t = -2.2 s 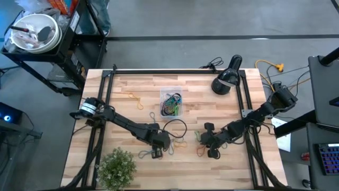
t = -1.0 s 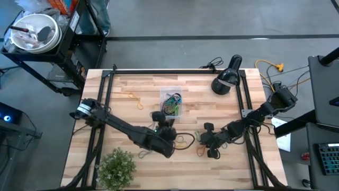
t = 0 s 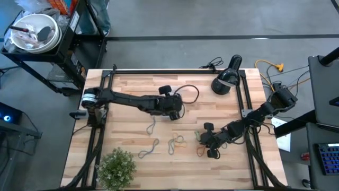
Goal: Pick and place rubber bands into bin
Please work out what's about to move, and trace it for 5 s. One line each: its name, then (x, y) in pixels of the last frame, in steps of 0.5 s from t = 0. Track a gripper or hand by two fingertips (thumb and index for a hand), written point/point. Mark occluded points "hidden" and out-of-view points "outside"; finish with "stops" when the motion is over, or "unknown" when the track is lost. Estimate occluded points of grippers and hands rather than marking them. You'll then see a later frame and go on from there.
green rubber band: (198, 136) (198, 136) (198, 136) (198, 136) (198, 136) (196, 135) (191, 131) (184, 124) (173, 106) (169, 102) (169, 103)
robot's left gripper: (177, 98)/(177, 98) (176, 99)/(176, 99) (174, 98)/(176, 102) (175, 104)/(177, 109) (175, 131)/(176, 137) (166, 160)/(165, 167) (160, 164)/(160, 171) (158, 159)/(157, 165) (159, 138)/(160, 142) (160, 128)/(161, 133) (161, 127)/(162, 132)
robot's right gripper: (200, 143)/(200, 142) (200, 143)/(200, 141) (200, 143)/(200, 141) (200, 141)/(200, 140) (200, 141)/(200, 140) (199, 140)/(199, 140) (189, 139)/(189, 139) (179, 118)/(179, 118) (175, 105)/(175, 105) (173, 106)/(173, 106) (170, 107)/(170, 107)

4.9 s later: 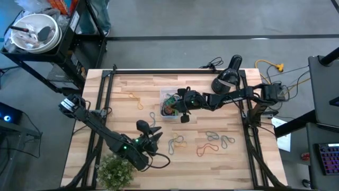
robot's left gripper: (161, 127)/(162, 132) (161, 127)/(162, 132) (162, 132)/(163, 137) (159, 133)/(160, 138) (156, 134)/(157, 139) (156, 136)/(157, 140) (157, 139)/(157, 141) (157, 139)/(157, 139) (163, 136)/(163, 136) (167, 130)/(167, 130) (169, 118)/(169, 118)
robot's right gripper: (171, 107)/(171, 107) (170, 109)/(170, 108) (171, 113)/(170, 108) (189, 138)/(188, 134) (194, 146)/(193, 143) (194, 147)/(193, 144) (194, 147)/(193, 144) (194, 147)/(193, 144) (194, 147)/(193, 144) (194, 144)/(193, 142) (194, 144)/(193, 142)

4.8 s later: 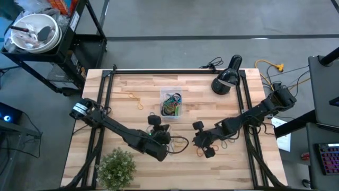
robot's left gripper: (168, 125)/(168, 125) (170, 107)/(170, 107) (171, 93)/(171, 93) (170, 99)/(170, 99) (170, 103)/(170, 105) (170, 109)/(171, 113) (166, 128)/(167, 132) (159, 129)/(161, 133) stops
robot's right gripper: (194, 144)/(193, 142) (193, 144)/(193, 142) (193, 144)/(192, 142) (193, 144)/(192, 142) (193, 144)/(192, 142) (189, 148)/(188, 145) (187, 144)/(186, 142) (185, 142)/(185, 139) stops

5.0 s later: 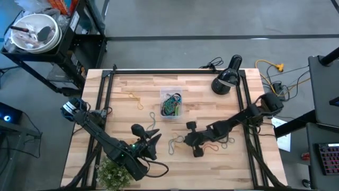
yellow rubber band: (179, 141) (178, 137) (175, 120) (171, 108) stops
black spatula: (33, 32) (32, 33) (32, 33) (32, 33) (32, 33) (27, 28) hidden hidden hidden hidden hidden
robot's left gripper: (159, 129)/(161, 133) (158, 129)/(160, 133) (158, 130)/(160, 134) (157, 135)/(158, 139) (156, 137)/(157, 141) (155, 138)/(157, 142) (155, 138)/(157, 142) (156, 133)/(158, 138) (159, 113)/(160, 118) (148, 96)/(150, 100) (145, 100)/(148, 103)
robot's right gripper: (184, 141)/(184, 141) (183, 133)/(183, 133) (179, 118)/(179, 118) (175, 100)/(175, 100) (172, 97)/(172, 97) (169, 100)/(169, 100) (170, 103)/(170, 101) (176, 117)/(175, 113) (189, 138)/(188, 135) (187, 149)/(186, 147) (187, 154)/(186, 152)

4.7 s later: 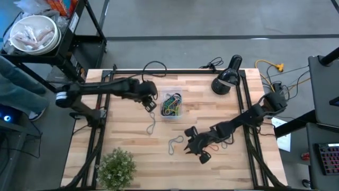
robot's left gripper: (147, 96)/(150, 99) (144, 102)/(147, 105) (142, 104)/(144, 106) (141, 107)/(143, 109) (141, 106)/(143, 109) (141, 106)/(143, 109) (141, 109)/(143, 111) (142, 111)/(142, 111) (145, 109)/(145, 109) (146, 104)/(146, 104) (153, 103)/(153, 103)

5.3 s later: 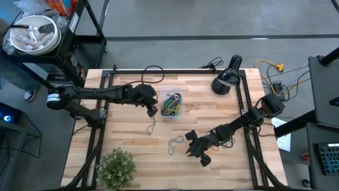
human hand: outside outside (15, 105)/(13, 109) (29, 138)/(28, 144) (28, 171)/(27, 176) outside outside outside outside outside outside
robot's left gripper: (157, 101)/(157, 101) (164, 97)/(164, 97) (170, 96)/(170, 96) (172, 94)/(172, 94) (172, 94)/(172, 94) (170, 102)/(170, 102) (168, 103)/(169, 106) (168, 115)/(169, 120) (163, 133)/(164, 138) (162, 136)/(163, 141) (162, 136)/(163, 141)
robot's right gripper: (187, 155)/(186, 154) (187, 155)/(186, 154) (188, 155)/(187, 153) (188, 155)/(187, 153) (188, 155)/(187, 153) (188, 155)/(187, 153) (188, 155)/(187, 153) (192, 149)/(191, 147) (197, 146)/(197, 144) (202, 148)/(201, 146) (200, 151)/(199, 149)

